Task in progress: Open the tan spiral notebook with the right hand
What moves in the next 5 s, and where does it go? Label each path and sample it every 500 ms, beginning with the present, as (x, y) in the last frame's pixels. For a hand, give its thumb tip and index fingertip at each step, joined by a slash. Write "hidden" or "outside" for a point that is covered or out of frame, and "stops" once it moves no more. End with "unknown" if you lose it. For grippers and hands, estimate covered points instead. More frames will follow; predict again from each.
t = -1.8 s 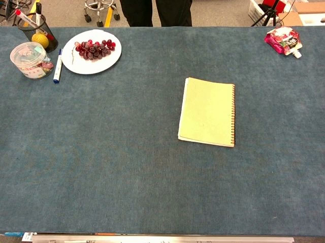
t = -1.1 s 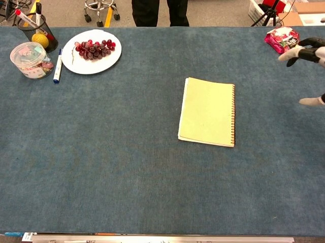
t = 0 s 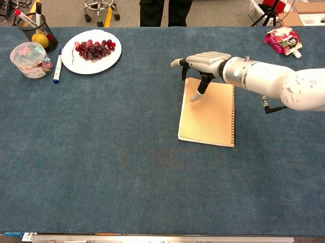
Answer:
tan spiral notebook: (208, 112) (218, 121) (227, 127) (230, 130) (230, 130) (230, 129) (221, 119) (216, 114) (216, 114) (216, 114) (216, 117)
five-fingered robot hand: (190, 101)/(171, 65) (207, 108)/(186, 73) (231, 112)/(204, 73) (260, 133)/(226, 91) (257, 151)/(219, 114) (248, 156)/(208, 121) (226, 146)/(189, 109) (210, 126)/(180, 85) (225, 108)/(201, 66) (239, 103)/(219, 63) (244, 108)/(224, 70)

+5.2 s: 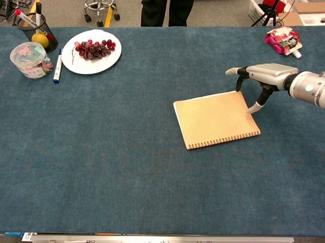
tan spiral notebook: (215, 119) (207, 137) (207, 137) (207, 137) (208, 137) (217, 134) (231, 129) (231, 129) (231, 129) (227, 130) (208, 131)
five-fingered robot hand: (247, 112)/(226, 73) (264, 146)/(234, 101) (236, 140)/(198, 94) (191, 158)/(148, 121) (187, 169)/(142, 138) (196, 155)/(154, 124) (227, 129)/(192, 92) (264, 115)/(231, 76) (269, 125)/(234, 91) (265, 133)/(226, 103) (241, 146)/(199, 113)

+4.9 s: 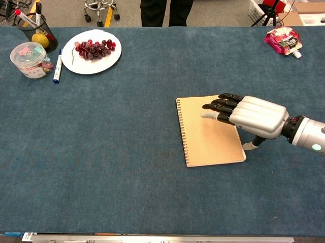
tan spiral notebook: (209, 131) (203, 131) (203, 131) (203, 131) (200, 130) (192, 128) (184, 125) (192, 122) (231, 119) (245, 123) (231, 123)
five-fingered robot hand: (243, 147)/(201, 115) (232, 141)/(190, 103) (234, 135)/(202, 112) (235, 141)/(209, 125) (228, 139)/(206, 125) (219, 134)/(207, 127) (209, 129)/(206, 128) (217, 120)/(213, 119) (247, 108)/(244, 107) (226, 108)/(222, 110) (185, 118)/(177, 118)

